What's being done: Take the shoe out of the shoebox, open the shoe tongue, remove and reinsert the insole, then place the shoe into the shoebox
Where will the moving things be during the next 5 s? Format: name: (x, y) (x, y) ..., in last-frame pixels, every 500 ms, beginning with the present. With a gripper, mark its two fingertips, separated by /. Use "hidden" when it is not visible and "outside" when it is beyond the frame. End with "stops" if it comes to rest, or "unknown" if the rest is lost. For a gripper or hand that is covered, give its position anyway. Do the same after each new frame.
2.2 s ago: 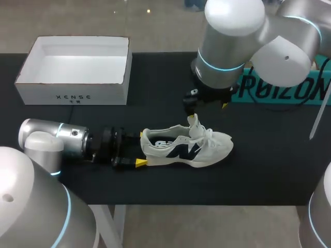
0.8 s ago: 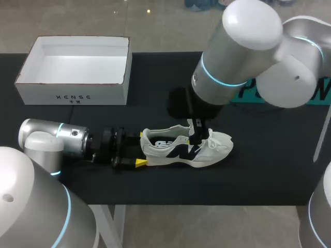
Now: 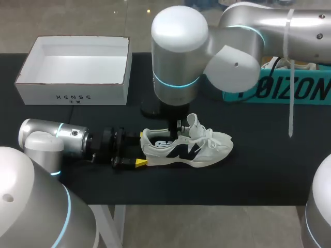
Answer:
robot's right gripper: (173, 131)/(173, 130) (174, 134)/(174, 134) (178, 134)/(178, 134) (182, 132)/(182, 132) (181, 136)/(181, 136) (180, 143)/(181, 136) (182, 147)/(183, 138) (182, 152)/(182, 147) (181, 150)/(181, 149) (178, 143)/(178, 142) (183, 134)/(183, 134)

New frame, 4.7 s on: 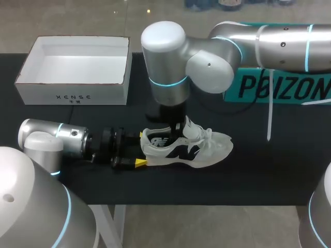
black insole with white logo: (186, 146) (188, 140) (186, 141) (174, 135) (160, 106) (167, 56) (176, 41) (176, 44) (186, 54) (193, 52) (196, 49)
robot's right gripper: (179, 139)/(179, 139) (186, 131)/(186, 131) (183, 134)/(183, 133) (164, 131)/(164, 131) (154, 98)/(154, 97) (165, 45)/(165, 45) (177, 33)/(177, 33) (174, 36)/(175, 36) (187, 50)/(187, 50) (198, 42)/(198, 42) (200, 40)/(200, 39)

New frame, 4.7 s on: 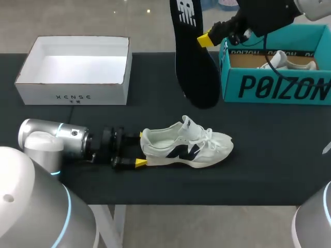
black insole with white logo: (195, 50) (196, 48) (197, 48) (197, 48) (197, 48) (197, 48) (197, 48) (197, 48) (197, 48) (199, 47) (209, 46)
robot's left gripper: (149, 143)/(147, 162) (149, 143)/(147, 162) (149, 143)/(147, 162) (149, 143)/(147, 162) (148, 141)/(145, 163) (145, 138)/(140, 160) (137, 134)/(130, 155) (142, 130)/(133, 150) (135, 119)/(125, 137) stops
robot's right gripper: (200, 42)/(200, 42) (200, 40)/(201, 39) (201, 40)/(201, 39) (201, 40)/(201, 39) (201, 40)/(201, 40) (201, 40)/(201, 40) (201, 40)/(201, 39) (201, 40)/(201, 39) (201, 40)/(201, 39) (201, 40)/(201, 39) (213, 35)/(213, 34)

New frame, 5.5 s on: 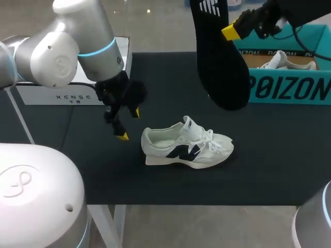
white sneaker: (186, 147) (186, 147) (186, 147) (186, 147) (186, 147) (186, 145) (183, 138) (182, 134) (186, 137) (189, 144) (191, 148)
robot's left gripper: (135, 119)/(126, 139) (147, 109)/(138, 129) (170, 117)/(161, 135) (180, 126)/(174, 145) (179, 131)/(177, 136) (178, 134)/(177, 134) (176, 123)/(175, 123) (178, 109)/(177, 110) (188, 120)/(187, 120) (194, 130)/(193, 130) (197, 134)/(196, 134)

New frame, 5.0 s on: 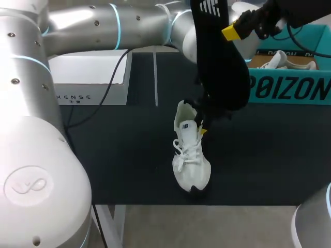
black insole with white logo: (220, 46) (220, 46) (220, 46) (220, 46) (220, 46) (220, 46) (220, 46) (220, 46) (220, 46) (225, 48) (239, 65)
robot's left gripper: (197, 134)/(196, 134) (218, 128)/(199, 124) (211, 95)/(184, 99) (188, 89)/(163, 100) (182, 81)/(166, 102) (185, 71)/(182, 96) (194, 67)/(191, 92) (201, 72)/(197, 97) stops
robot's right gripper: (225, 36)/(225, 36) (225, 36)/(225, 36) (225, 36)/(225, 36) (225, 36)/(225, 36) (225, 36)/(225, 36) (225, 36)/(225, 36) (225, 36)/(225, 36) (225, 36)/(225, 36) (225, 36)/(225, 36) (226, 37)/(226, 36) (253, 47)/(254, 47)

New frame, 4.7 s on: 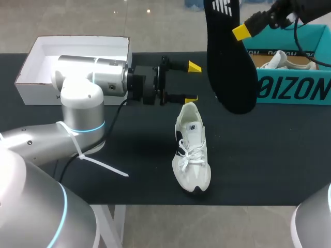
black insole with white logo: (230, 49) (245, 75) (234, 79) (224, 83) (214, 87) (208, 91) (205, 90) (204, 91) (204, 92) (200, 98) (197, 99)
robot's left gripper: (201, 72)/(197, 97) (201, 72)/(197, 97) (200, 72)/(197, 97) (200, 73)/(197, 97) (196, 75)/(193, 99) (197, 77)/(193, 99) (199, 81)/(196, 93) (199, 87)/(198, 88) (198, 89)/(197, 90) (194, 92)/(194, 93) (190, 92)/(190, 93)
robot's right gripper: (237, 36)/(237, 36) (253, 65)/(253, 65) (247, 82)/(247, 82) (239, 72)/(239, 72) (221, 75)/(221, 75) (213, 78)/(213, 78) (210, 77)/(210, 77) (209, 77)/(209, 77) (208, 78)/(208, 79) (220, 71)/(226, 79) (248, 59)/(259, 60)

